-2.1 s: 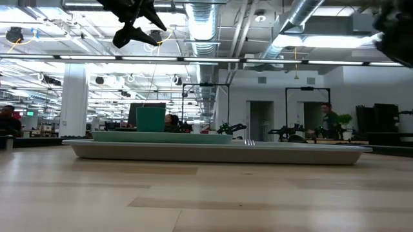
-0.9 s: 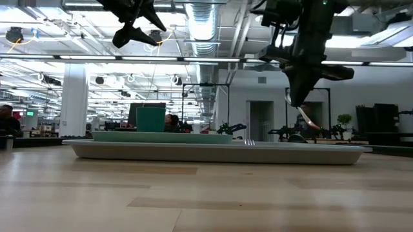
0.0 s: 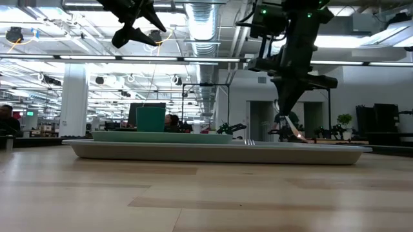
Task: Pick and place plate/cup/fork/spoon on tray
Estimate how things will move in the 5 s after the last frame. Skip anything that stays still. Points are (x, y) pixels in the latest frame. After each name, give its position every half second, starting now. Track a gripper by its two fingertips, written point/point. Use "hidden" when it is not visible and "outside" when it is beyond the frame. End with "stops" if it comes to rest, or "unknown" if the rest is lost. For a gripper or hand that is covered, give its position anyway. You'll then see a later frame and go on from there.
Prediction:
metal spoon: (288, 122) (276, 126) (277, 126) (280, 129) (281, 128) (283, 134) (282, 141) (281, 142) (282, 144) stops
robot's right gripper: (283, 114)/(284, 114) (272, 121)/(272, 122) (273, 122)/(273, 122) (277, 126)/(278, 126) (278, 126)/(279, 126) (280, 130)/(280, 130) (278, 140)/(278, 140) (279, 142)/(282, 143) (281, 143)/(286, 143) (278, 142)/(286, 143) (276, 136)/(283, 137)

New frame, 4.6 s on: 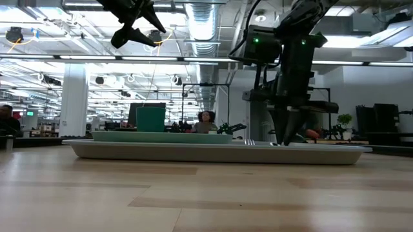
robot's left gripper: (157, 46)/(165, 34) (156, 46)/(165, 34) (155, 47)/(165, 35) (152, 49)/(163, 38) (160, 39)/(170, 26) outside outside (127, 27)/(132, 13) (118, 40)/(120, 24) (114, 55)/(115, 39) (117, 68)/(117, 51)
robot's right gripper: (279, 142)/(286, 143) (275, 136)/(282, 137) (262, 98)/(267, 102) (271, 57)/(274, 61) (273, 13)/(274, 18) outside outside/(308, 3) (298, 1)/(297, 7) (313, 11)/(311, 17) (320, 40)/(318, 47) (315, 37)/(313, 43)

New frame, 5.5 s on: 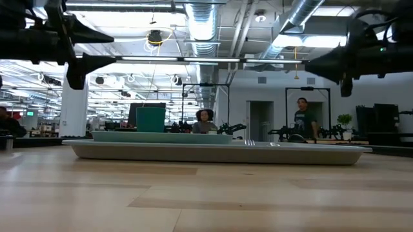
robot's left gripper: (116, 60)/(114, 42) (115, 58)/(112, 40) (114, 69)/(113, 50) stops
robot's right gripper: (305, 63)/(306, 68) (303, 75)/(304, 79) (304, 90)/(306, 94) (310, 107)/(311, 110) stops

